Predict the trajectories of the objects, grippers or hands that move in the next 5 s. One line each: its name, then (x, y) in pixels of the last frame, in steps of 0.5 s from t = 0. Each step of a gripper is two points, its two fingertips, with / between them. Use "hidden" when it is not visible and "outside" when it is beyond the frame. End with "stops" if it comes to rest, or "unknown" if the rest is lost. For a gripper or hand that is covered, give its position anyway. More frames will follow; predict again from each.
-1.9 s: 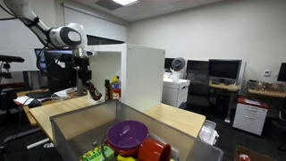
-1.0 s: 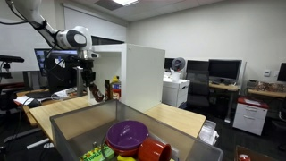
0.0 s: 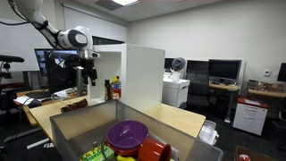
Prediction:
gripper: (94, 86)/(87, 85) (92, 86)/(86, 85) (89, 91)/(82, 90) (84, 97)/(76, 97) (79, 101)/(70, 102) (79, 104)/(69, 106) (78, 102)/(68, 103) (76, 102)/(65, 103) (72, 104)/(62, 104) (71, 106)/(62, 106) (69, 111)/(59, 110)

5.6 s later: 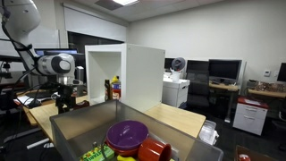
brown sauce bottle: (76, 106) (77, 106) (77, 105) (78, 103) (81, 98) (84, 93) (84, 91) (85, 90) (85, 89) (87, 89) (89, 90)
gripper: (70, 115)/(61, 114) (69, 116)/(63, 115) (66, 117)/(65, 116) (67, 113)/(67, 113) (71, 108)/(71, 108) (74, 103)/(73, 103) (72, 100)/(72, 100) (74, 96)/(74, 96) (74, 96)/(74, 96) (74, 97)/(74, 97) (77, 98)/(77, 98)

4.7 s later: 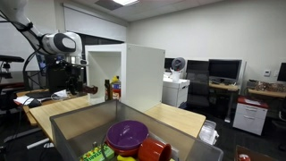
brown sauce bottle: (87, 90) (90, 91) (91, 91) (92, 93) (92, 93) (92, 94) (92, 95) (93, 96) (93, 97) (89, 102) (78, 107)
gripper: (75, 98)/(74, 98) (78, 98)/(78, 98) (80, 99)/(79, 99) (81, 100)/(81, 100) (82, 101)/(82, 101) (82, 102)/(82, 102) (82, 103)/(82, 103) (82, 103)/(82, 103) (84, 102)/(82, 102) (87, 101)/(81, 100) (87, 100)/(83, 99)

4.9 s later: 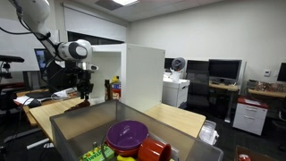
gripper: (87, 100)/(83, 99) (87, 99)/(79, 98) (80, 104)/(71, 103) (75, 107)/(66, 107) (72, 111)/(62, 111) (73, 112)/(64, 113) (69, 114)/(60, 115) (69, 114)/(60, 115) (69, 114)/(60, 115) (70, 114)/(61, 114) (70, 115)/(62, 114)

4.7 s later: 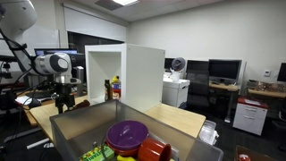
brown sauce bottle: (78, 107) (78, 107) (78, 107) (78, 106) (78, 106) (78, 100) (75, 98) (73, 97) (71, 98) (69, 102) (70, 103)
gripper: (70, 114)/(62, 114) (69, 116)/(62, 114) (67, 117)/(62, 115) (66, 117)/(64, 116) (65, 116)/(65, 116) (65, 109)/(65, 109) (59, 104)/(59, 104) (56, 102)/(56, 101) (53, 101)/(53, 101) (50, 105)/(50, 105) (49, 106)/(49, 106)

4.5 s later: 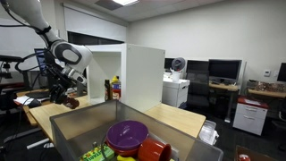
brown sauce bottle: (69, 102) (70, 103) (70, 103) (70, 103) (70, 103) (71, 102) (69, 104) (66, 108) stops
gripper: (50, 105)/(50, 105) (49, 106)/(49, 106) (51, 106)/(51, 105) (52, 104)/(52, 104) (50, 102)/(50, 101) (52, 101)/(52, 101) (53, 102)/(52, 97) (59, 104)/(56, 96) (62, 104)/(58, 96) (62, 104)/(57, 96) (57, 105)/(53, 97)

